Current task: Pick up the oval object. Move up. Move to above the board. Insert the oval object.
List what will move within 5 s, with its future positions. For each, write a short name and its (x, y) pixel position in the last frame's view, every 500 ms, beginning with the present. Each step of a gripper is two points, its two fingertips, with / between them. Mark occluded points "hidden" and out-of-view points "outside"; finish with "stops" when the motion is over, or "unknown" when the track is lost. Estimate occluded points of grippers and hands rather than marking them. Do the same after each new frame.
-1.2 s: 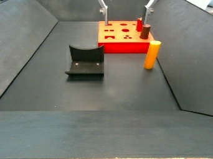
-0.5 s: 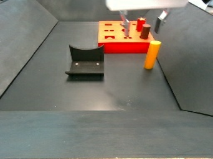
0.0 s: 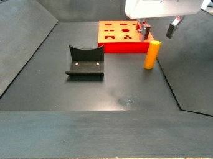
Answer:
yellow oval peg: (152, 55) (152, 55) (152, 55) (153, 55) (153, 54) (152, 53) (154, 46) (160, 32) (166, 17) (169, 4) (166, 1)
gripper: (143, 40)/(166, 37) (143, 45)/(166, 43) (142, 53)/(165, 51) (143, 53)/(165, 51) (149, 52)/(159, 51) (149, 52)/(159, 51) (149, 46)/(159, 45) (154, 32)/(165, 31) (162, 11)/(174, 10) outside outside

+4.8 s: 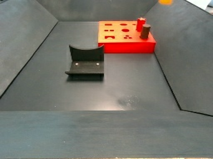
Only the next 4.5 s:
yellow oval peg: (166, 1) hidden hidden hidden hidden (122, 2) (124, 8) (125, 11) (125, 13) (125, 14)
gripper: outside outside outside outside outside outside (122, 3)/(130, 3) (122, 8)/(130, 8) (121, 9)/(129, 10) (121, 11)/(129, 11)

